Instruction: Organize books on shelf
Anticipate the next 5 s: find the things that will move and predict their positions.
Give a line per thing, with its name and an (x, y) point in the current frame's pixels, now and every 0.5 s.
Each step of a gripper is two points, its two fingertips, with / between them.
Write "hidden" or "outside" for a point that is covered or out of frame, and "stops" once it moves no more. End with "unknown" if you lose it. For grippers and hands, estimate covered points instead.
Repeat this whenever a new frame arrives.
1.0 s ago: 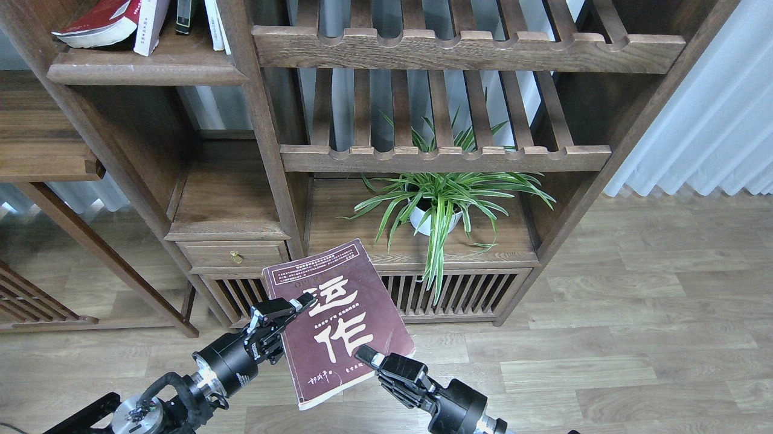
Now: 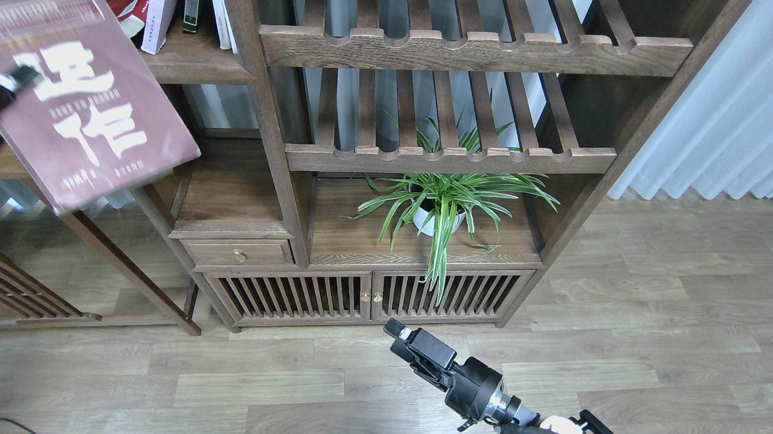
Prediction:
maroon book with white characters: (80, 99) (46, 26) (51, 8) (65, 2) (78, 1) (93, 0) hidden hidden (150, 5) (162, 6) (157, 12)
thick red book: (106, 22) (104, 20) (103, 20) (105, 21) (104, 21) (105, 22) (107, 21) (110, 20) (116, 21) stops
pale lavender book: (158, 22) (155, 22) (154, 22) (156, 22) (157, 22) (161, 22) (163, 22) (167, 22) (179, 22) (195, 20) (196, 19)
robot's left gripper: (35, 55)/(41, 60) outside outside outside outside outside outside outside outside outside outside
robot's right gripper: (406, 311)/(375, 355) (411, 306)/(379, 349) (411, 302)/(378, 345) (411, 301)/(378, 344) (409, 298)/(376, 341) (405, 296)/(373, 340) stops

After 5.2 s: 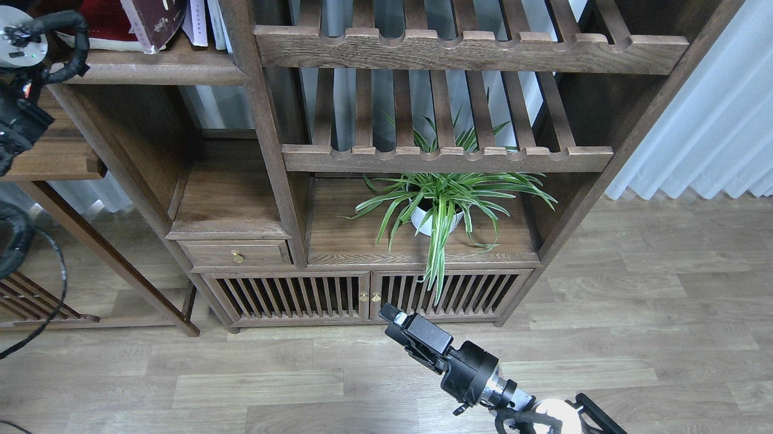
maroon book with white characters: (152, 14) (154, 22) (151, 22) hidden hidden hidden hidden (175, 19) stops
robot's left gripper: outside outside outside/(146, 3) outside outside outside outside outside outside outside unknown

